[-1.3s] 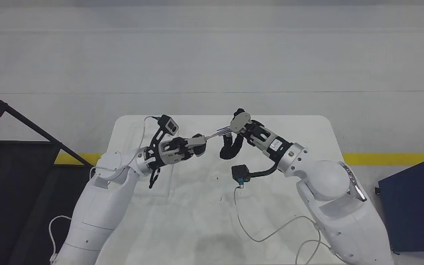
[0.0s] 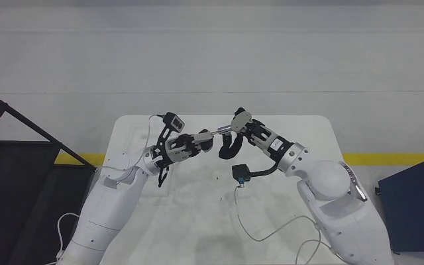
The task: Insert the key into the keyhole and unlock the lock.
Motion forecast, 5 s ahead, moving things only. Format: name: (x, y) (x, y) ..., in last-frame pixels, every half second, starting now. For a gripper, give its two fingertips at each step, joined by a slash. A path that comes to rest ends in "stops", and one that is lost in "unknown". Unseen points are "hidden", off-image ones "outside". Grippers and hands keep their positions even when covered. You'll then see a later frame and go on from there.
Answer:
small silver key: (213, 134) (214, 135) (213, 136) (211, 137) (211, 137) (211, 137) (212, 136) (211, 137) (215, 146) stops
black chain lock with silver cylinder: (231, 142) (230, 143) (230, 143) (230, 143) (231, 142) (231, 142) (231, 142) (230, 143) (230, 143) (230, 149) (230, 155)
robot's left gripper: (214, 136)/(214, 136) (217, 139)/(209, 129) (197, 130)/(181, 130) (205, 140)/(191, 140) (210, 143)/(197, 141) (211, 140)/(202, 139) (213, 139)/(208, 138) (210, 137)/(210, 137) (214, 150)/(214, 150) (217, 148)/(217, 149) (217, 148)/(217, 148)

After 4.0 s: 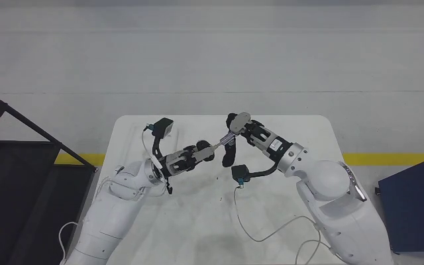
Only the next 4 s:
small silver key: (215, 146) (216, 147) (217, 148) (234, 157) (246, 164) (246, 181) (249, 189) (250, 193) (250, 193)
black chain lock with silver cylinder: (230, 143) (230, 149) (230, 155) (231, 160) (233, 164) stops
robot's left gripper: (214, 150)/(214, 150) (217, 148)/(217, 149) (217, 148)/(217, 148) (215, 138)/(215, 153) (169, 108)/(164, 129) stops
robot's right gripper: (233, 121)/(233, 121) (233, 121)/(233, 121) (232, 128)/(232, 127) (233, 128)/(233, 127) (240, 143)/(240, 142) (243, 162)/(242, 162) (256, 164)/(240, 150) (250, 161)/(239, 123) (249, 160)/(241, 120)

